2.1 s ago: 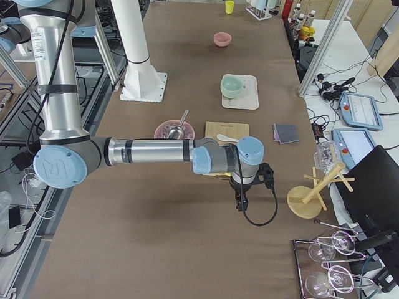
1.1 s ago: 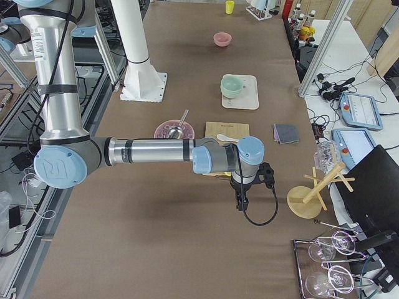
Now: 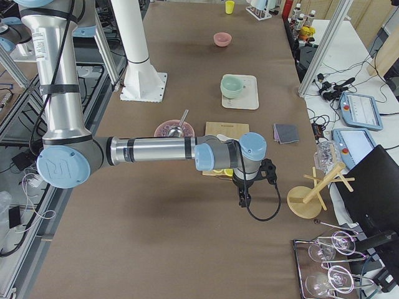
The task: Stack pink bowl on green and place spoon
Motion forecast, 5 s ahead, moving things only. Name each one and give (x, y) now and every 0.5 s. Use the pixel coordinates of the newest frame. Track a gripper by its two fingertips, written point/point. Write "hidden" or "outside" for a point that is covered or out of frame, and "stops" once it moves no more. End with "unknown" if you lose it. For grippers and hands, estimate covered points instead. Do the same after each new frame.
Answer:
small pink bowl: (223, 39) (223, 39) (223, 39) (223, 39) (224, 40) (225, 41) (229, 48) (231, 58) (233, 67) (234, 73) (234, 76)
robot's left gripper: outside outside (224, 9)/(225, 14) (220, 25)/(220, 31) (219, 32)/(219, 37) (222, 36)/(222, 36) (226, 41)/(226, 42) (225, 52)/(225, 53) (230, 62)/(230, 62) (229, 68)/(229, 68) (229, 73)/(229, 73)
robot's right gripper: (237, 183)/(242, 204) (237, 176)/(244, 195) (237, 168)/(246, 186) (236, 163)/(245, 180) (235, 160)/(244, 177) (236, 159)/(244, 175) (239, 152)/(245, 168) (237, 139)/(240, 153) (233, 134)/(233, 146) stops

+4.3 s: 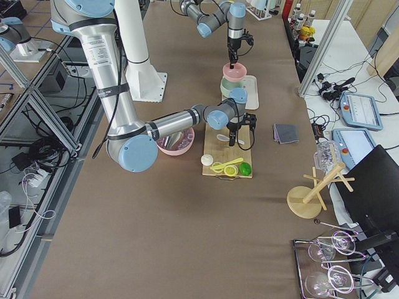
small pink bowl: (234, 72) (234, 75) (233, 78) (233, 80) stops
white spoon: (228, 138) (228, 138) (228, 138) (228, 138) (228, 137) (230, 119) (232, 101) (234, 83) (235, 87) hidden hidden
robot's left gripper: (230, 66)/(230, 66) (229, 72)/(229, 72) (230, 73)/(230, 74) (230, 74)/(230, 74) (229, 67)/(231, 72) (228, 56)/(229, 61) (223, 38)/(223, 43) (222, 35)/(222, 40) (223, 31)/(224, 36) (224, 13)/(223, 18) (220, 2)/(217, 8)
robot's right gripper: (231, 135)/(231, 146) (230, 135)/(230, 146) (230, 135)/(230, 145) (230, 137)/(229, 146) (230, 139)/(230, 142) (236, 126)/(236, 129) (239, 95)/(238, 98) (237, 84)/(236, 87) (238, 81)/(234, 89) (246, 102)/(242, 115) (251, 147)/(253, 164)

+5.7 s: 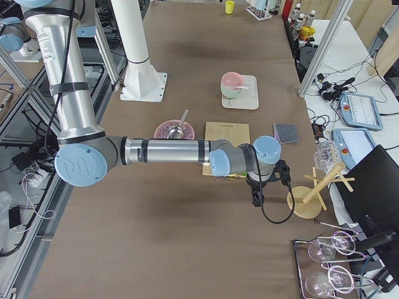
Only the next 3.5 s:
robot's right gripper: (250, 182)/(255, 202) (250, 182)/(255, 202) (251, 181)/(256, 202) (248, 180)/(253, 200) (243, 179)/(249, 199) (237, 182)/(242, 202) stops

